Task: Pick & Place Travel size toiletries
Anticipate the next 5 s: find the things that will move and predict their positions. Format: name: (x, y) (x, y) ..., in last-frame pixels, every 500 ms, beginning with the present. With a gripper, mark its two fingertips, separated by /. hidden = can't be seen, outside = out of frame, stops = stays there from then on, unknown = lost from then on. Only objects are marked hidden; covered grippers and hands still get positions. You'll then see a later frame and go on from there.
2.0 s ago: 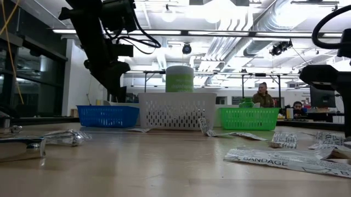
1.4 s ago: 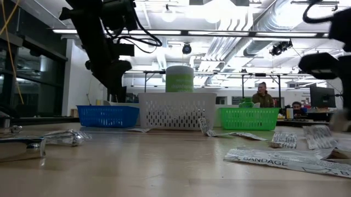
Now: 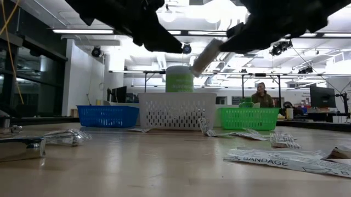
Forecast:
white wrapped bandage: (206, 57) (190, 44) (189, 48) (187, 52) (181, 61) (169, 71) (138, 87) (112, 102) hidden hidden hidden
robot's left gripper: (182, 52)/(181, 47) (183, 67)/(181, 64) (186, 61)/(185, 57) (188, 56)/(188, 53) (187, 56)/(187, 56) (168, 74)/(168, 74) (124, 93)/(124, 93) (109, 100)/(109, 101) (108, 99)/(108, 103) (112, 100)/(113, 102) (113, 100)/(114, 102)
robot's right gripper: (220, 50)/(220, 50) (203, 39)/(203, 39) (202, 42)/(202, 42) (201, 43)/(201, 43) (200, 45)/(200, 45) (209, 48)/(207, 52) (214, 47)/(212, 52) (215, 49)/(213, 54) (227, 65)/(223, 70) (257, 100)/(247, 100) (256, 136)/(245, 132)

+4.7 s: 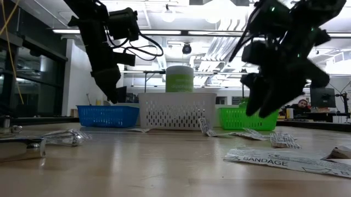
white wrapped bandage: (264, 134) (265, 132) (265, 130) (265, 128) (263, 127) (234, 92) (203, 56) (191, 51) (185, 45) (181, 41) (179, 44)
robot's left gripper: (113, 100)/(114, 102) (113, 100)/(114, 102) (112, 101)/(114, 103) (113, 101)/(114, 103) (113, 101)/(115, 103) (119, 101)/(121, 102) (163, 75)/(164, 72) (179, 58)/(182, 53) (179, 59)/(183, 51) (180, 57)/(184, 49) (182, 53)/(182, 53)
robot's right gripper: (260, 118)/(249, 116) (256, 138)/(247, 135) (254, 137)/(254, 137) (252, 124)/(252, 124) (251, 123)/(251, 123) (239, 105)/(239, 105) (201, 47)/(201, 47) (193, 47)/(194, 47) (187, 40)/(187, 40) (186, 35)/(186, 35) (186, 35)/(186, 35)

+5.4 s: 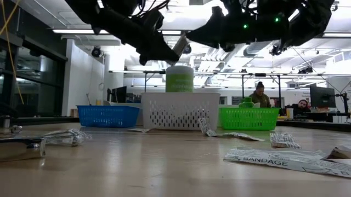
white wrapped bandage: (178, 49) (135, 85) (114, 105) hidden hidden hidden hidden hidden hidden hidden hidden
white wrapped bandage: (210, 129) (210, 129) (210, 129) (210, 129) (210, 129) (210, 129) (209, 129) (204, 116) (181, 75) (138, 20) (102, 43)
robot's left gripper: (177, 61)/(177, 61) (130, 92)/(130, 92) (109, 100)/(109, 100) (107, 90)/(108, 92) (110, 81)/(111, 82) (108, 74)/(109, 75) (107, 71)/(106, 72) (105, 72)/(105, 73) (89, 81)/(88, 84) (90, 72)/(88, 70) (95, 52)/(91, 47)
robot's right gripper: (187, 35)/(189, 37) (199, 35)/(204, 40) (200, 39)/(205, 43) (209, 55)/(210, 57) (212, 94)/(207, 95) (206, 123)/(204, 120) (203, 125)/(203, 123) (200, 118)/(200, 118) (196, 71)/(196, 71) (142, 16)/(142, 16) (103, 34)/(103, 34)

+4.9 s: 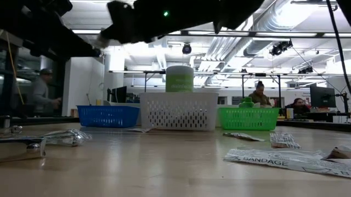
white wrapped bandage: (102, 41) (100, 56) (85, 42) (84, 42) (85, 44) (85, 45) (86, 48) (93, 67) (100, 88) (103, 108) hidden
robot's left gripper: (96, 52)/(92, 47) (94, 54)/(81, 40) (96, 56)/(88, 42) (92, 53)/(87, 46) (89, 50)/(89, 49) (89, 51)/(89, 51) (90, 54)/(90, 54) (100, 66)/(100, 66) (101, 88)/(101, 88) (104, 105)/(105, 106) (100, 99)/(103, 101)
robot's right gripper: (105, 33)/(105, 33) (107, 47)/(107, 47) (91, 26)/(91, 26) (90, 26)/(90, 26) (90, 28)/(90, 28) (87, 22)/(98, 28) (97, 13)/(114, 26) (125, 20)/(141, 31) (131, 29)/(146, 37) (136, 34)/(151, 41) (142, 31)/(156, 39)

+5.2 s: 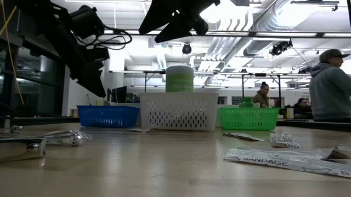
white wrapped bandage: (244, 136) (244, 136) (244, 136) (244, 136) (244, 136) (244, 136) (244, 136) (244, 137) (240, 135) (221, 132) (180, 103)
robot's left gripper: (99, 95)/(103, 96) (103, 89)/(105, 88) (103, 86)/(105, 86) (103, 85)/(104, 84) (102, 84)/(103, 83) (102, 80)/(100, 78) (91, 76)/(87, 73) (82, 69)/(76, 65) (78, 68)/(71, 63) (77, 70)/(70, 67) (79, 71)/(73, 67)
robot's right gripper: (142, 32)/(157, 40) (142, 30)/(156, 38) (142, 28)/(157, 37) (146, 32)/(161, 42) (150, 34)/(165, 47) (229, 72)/(237, 83) (252, 119)/(245, 115) (250, 132)/(237, 128) (250, 144)/(241, 141) (233, 138)/(233, 138) (138, 71)/(138, 71)

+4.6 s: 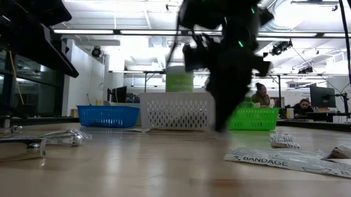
white wrapped bandage: (217, 131) (171, 96) (124, 61) (99, 46) (94, 44) (93, 42) (93, 42) (90, 42) (96, 50) (106, 73) (105, 93)
robot's left gripper: (77, 73)/(71, 70) (82, 67)/(76, 63) (98, 51)/(89, 45) (100, 50)/(91, 43) (101, 45)/(92, 37) (98, 41)/(95, 38) (94, 40)/(94, 40) (94, 40)/(94, 40) (95, 49)/(95, 49) (105, 73)/(105, 73) (103, 93)/(103, 93)
robot's right gripper: (219, 129)/(219, 129) (126, 54)/(126, 55) (112, 48)/(112, 48) (103, 43)/(103, 43) (97, 39)/(97, 39) (97, 38)/(97, 38) (97, 39)/(97, 39) (94, 34)/(101, 40) (106, 22)/(119, 34) (123, 21)/(136, 31) (125, 27)/(138, 35)

